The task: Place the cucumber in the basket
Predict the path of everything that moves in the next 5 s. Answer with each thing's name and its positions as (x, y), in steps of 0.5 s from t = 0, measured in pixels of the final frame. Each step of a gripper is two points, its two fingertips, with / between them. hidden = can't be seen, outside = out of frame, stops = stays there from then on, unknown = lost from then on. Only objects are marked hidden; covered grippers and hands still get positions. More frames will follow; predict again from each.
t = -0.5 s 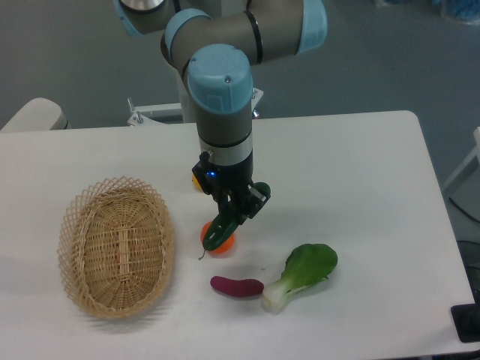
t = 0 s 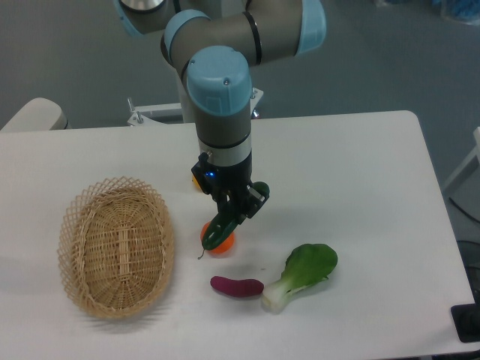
green cucumber: (234, 215) (190, 213) (147, 211) (119, 214) (107, 222) (103, 227) (103, 232) (104, 239) (106, 243) (108, 246) (108, 246)
gripper: (233, 217)/(231, 215) (214, 218)/(212, 216) (152, 209)/(149, 208) (107, 219)/(104, 218) (102, 225)/(99, 224) (103, 228)/(100, 227) (103, 233)/(100, 233) (106, 238)/(95, 235) (122, 254)/(80, 244) (209, 248)/(169, 232) (280, 203)/(246, 178)

